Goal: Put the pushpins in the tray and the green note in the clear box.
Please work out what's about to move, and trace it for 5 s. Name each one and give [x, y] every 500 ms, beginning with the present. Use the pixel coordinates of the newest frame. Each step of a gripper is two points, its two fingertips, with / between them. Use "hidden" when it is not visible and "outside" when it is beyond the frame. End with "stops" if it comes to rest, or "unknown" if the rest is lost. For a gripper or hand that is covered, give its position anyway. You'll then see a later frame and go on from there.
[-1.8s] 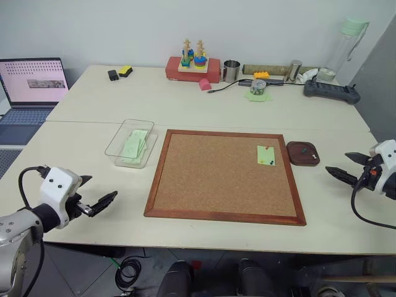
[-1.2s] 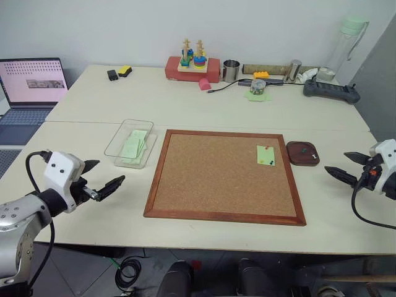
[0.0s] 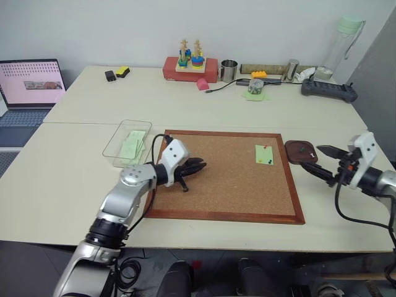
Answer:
red pushpin: [267, 147] [267, 147] [267, 147] [267, 147] [267, 145] [281, 136] [295, 142] [296, 149] hidden hidden hidden
left gripper: [207, 164]/[204, 160] [213, 166]/[212, 164] stops
right gripper: [299, 163]/[316, 147] [270, 155]/[287, 140] [258, 151]/[270, 140] [261, 149]/[266, 144] [264, 145]/[266, 143] [279, 136]/[280, 135] [294, 142]/[295, 140] [296, 148]/[304, 143] [274, 158]/[285, 148] [262, 164]/[270, 155] [267, 161]/[267, 159]

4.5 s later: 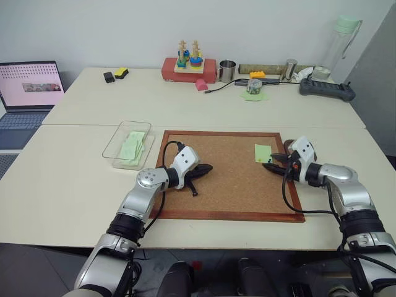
green note: [264, 154] [264, 154] [263, 154] [262, 153] [262, 153] [262, 153] [262, 153] [262, 153] [261, 147] [250, 141] [239, 139]
blue pushpin: [271, 162] [269, 161] [274, 151] [290, 149] [299, 150] hidden hidden hidden hidden hidden hidden
yellow pushpin: [259, 160] [259, 160] [259, 160] [259, 160] [259, 160] [259, 160] [259, 160] [258, 159] [256, 152] [247, 151] [236, 153]
left gripper: [213, 168]/[212, 166] [212, 168]/[211, 166] [212, 168]/[211, 166] [212, 168]/[211, 166] [212, 168]/[211, 166] [212, 168]/[211, 166] [212, 168]/[211, 166] [212, 168]/[211, 166] [211, 167]/[210, 165] [223, 156]/[218, 154] [233, 145]/[225, 145]
right gripper: [262, 164]/[270, 155] [267, 161]/[267, 159] [272, 151]/[273, 149] [288, 148]/[289, 147] [296, 149]/[303, 144] [284, 152]/[294, 145] [267, 157]/[273, 151] [253, 160]/[256, 156] [253, 152]/[255, 149] [243, 151]/[244, 148] [233, 154]/[233, 151]

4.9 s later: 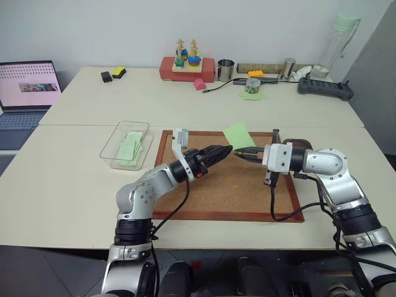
green note: [240, 139] [235, 139] [229, 141] [222, 141] [222, 133] [220, 132] [209, 126] [163, 118] [120, 131] [127, 145] [131, 150]
yellow pushpin: [238, 152] [233, 154] [230, 156] [247, 149] [289, 140] [299, 149] [301, 149] hidden hidden hidden [301, 149]
left gripper: [233, 147]/[224, 146] [234, 142]/[229, 141] [232, 141]/[230, 140] [226, 141]/[224, 140] [226, 133]/[224, 132] [224, 132]/[222, 131] [213, 126]/[211, 125] [167, 119]/[165, 117] [121, 120]/[113, 120] [109, 145]/[93, 134] [87, 163]/[67, 145]
right gripper: [234, 153]/[235, 150] [230, 156]/[230, 152] [226, 157]/[227, 153] [244, 150]/[244, 147] [286, 141]/[287, 138] [294, 147]/[300, 141] [287, 136]/[305, 123] [258, 138]/[272, 115] [236, 148]/[242, 120] [266, 157]/[273, 130] [303, 158]/[312, 131]

